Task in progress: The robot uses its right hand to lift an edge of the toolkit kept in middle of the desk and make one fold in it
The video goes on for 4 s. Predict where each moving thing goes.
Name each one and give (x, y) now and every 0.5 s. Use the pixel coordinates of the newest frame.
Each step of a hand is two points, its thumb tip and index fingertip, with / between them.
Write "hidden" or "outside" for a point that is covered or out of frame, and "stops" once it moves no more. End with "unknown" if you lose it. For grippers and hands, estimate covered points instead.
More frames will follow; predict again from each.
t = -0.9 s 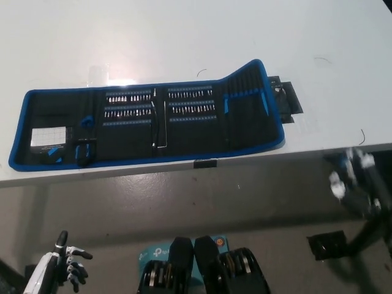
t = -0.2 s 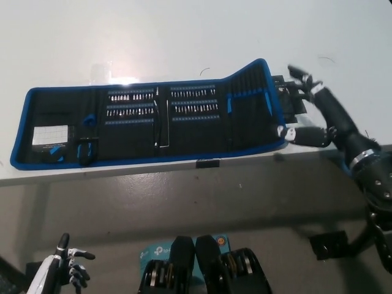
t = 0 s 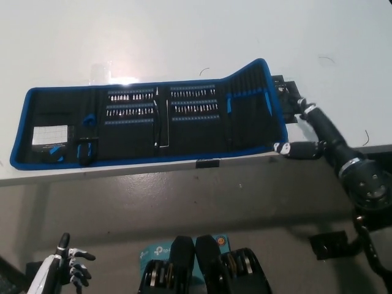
black toolkit case with blue trim: (151, 122) (151, 122) (148, 122) (146, 123) (141, 124) (119, 128) (110, 134) stops
left robot hand: (66, 235)/(94, 258) (68, 236)/(96, 260) (69, 236)/(97, 261) (69, 234)/(97, 258) (69, 233)/(97, 256) (71, 226)/(98, 251) (74, 224)/(100, 251) (75, 226)/(102, 253) (75, 227)/(101, 254)
right robot hand: (268, 146)/(288, 96) (263, 146)/(284, 103) (259, 138)/(277, 111) (257, 127)/(272, 115) (245, 115)/(258, 103) (202, 136)/(206, 118) (182, 158)/(180, 144) (180, 160)/(177, 147) (181, 175)/(181, 139)

